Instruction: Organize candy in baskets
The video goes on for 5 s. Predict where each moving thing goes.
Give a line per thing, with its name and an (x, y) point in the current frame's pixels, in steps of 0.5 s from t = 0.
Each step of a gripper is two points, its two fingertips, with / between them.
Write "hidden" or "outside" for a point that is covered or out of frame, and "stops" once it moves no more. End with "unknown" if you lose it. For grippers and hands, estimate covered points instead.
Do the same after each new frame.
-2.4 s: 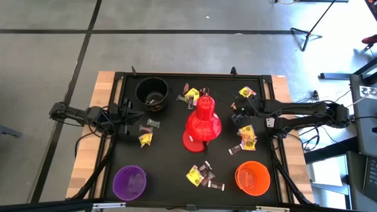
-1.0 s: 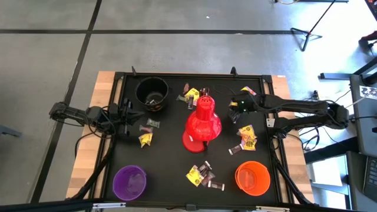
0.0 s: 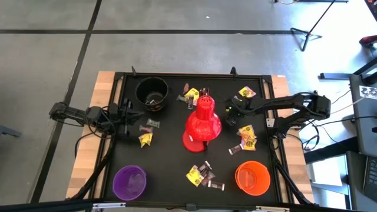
green candy in clear wrapper: hidden hidden hidden (228, 124) (235, 141) (242, 158) (246, 173) (243, 177) stops
right gripper: (237, 108)/(238, 111) (234, 114)/(235, 116) (231, 119)/(232, 122) (229, 124)/(229, 127) (235, 141)/(236, 143) (242, 157)/(243, 160) (247, 170)/(249, 173) (244, 162)/(248, 170) (242, 142)/(245, 149) (241, 134)/(244, 141) (241, 133)/(243, 138)

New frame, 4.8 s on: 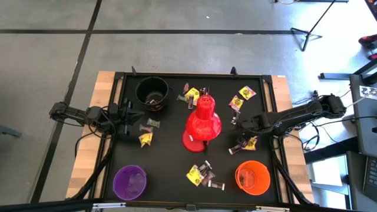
reddish candy in clear wrapper: hidden hidden (234, 135) (239, 150) (244, 165) (246, 176) stops
right gripper: (241, 132)/(243, 138) (242, 134)/(243, 137) (234, 134)/(236, 136) (239, 148)/(241, 151) (244, 162)/(246, 166) (243, 165)/(246, 171) (236, 144)/(238, 151) (232, 123)/(235, 130) (233, 116)/(235, 122) (233, 117)/(236, 121) (231, 111)/(233, 114)

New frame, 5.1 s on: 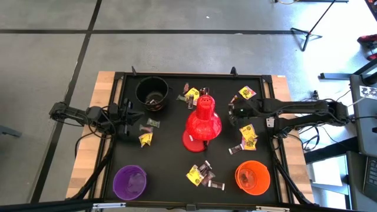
brown chocolate bar: (231, 111) (226, 97) (224, 98) (222, 106) (218, 120) hidden hidden (208, 135) (207, 135) hidden hidden
left gripper: (144, 112)/(144, 114) (144, 112)/(144, 114) (144, 112)/(144, 114) (143, 113)/(143, 114) (145, 118)/(145, 119) (156, 125)/(155, 127) (175, 130)/(175, 132) (192, 135)/(192, 137) (198, 132)/(198, 140) (197, 125)/(197, 137) (196, 121)/(197, 134)
right gripper: (230, 110)/(232, 112) (226, 98)/(227, 100) (224, 99)/(224, 101) (221, 106)/(221, 109) (217, 123)/(216, 125) (209, 134)/(209, 136) (209, 135)/(209, 138) (208, 136)/(208, 139) (207, 137)/(207, 139) (206, 135)/(206, 137) (205, 132)/(204, 135)

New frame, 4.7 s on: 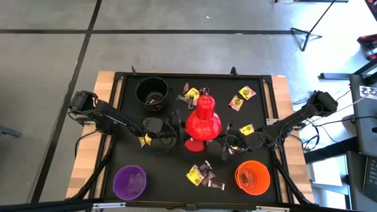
left gripper: (197, 122)/(197, 135) (196, 121)/(197, 134) (196, 120)/(197, 133) (195, 118)/(197, 131) (196, 119)/(197, 132) (196, 121)/(197, 130) (195, 128)/(195, 130) (189, 138)/(189, 140) (184, 148)/(184, 149) (186, 156)/(183, 161) (190, 158)/(187, 163)
right gripper: (206, 134)/(206, 136) (204, 132)/(203, 134) (201, 129)/(200, 131) (200, 128)/(199, 130) (200, 128)/(199, 130) (200, 125)/(197, 129) (202, 124)/(195, 132) stops

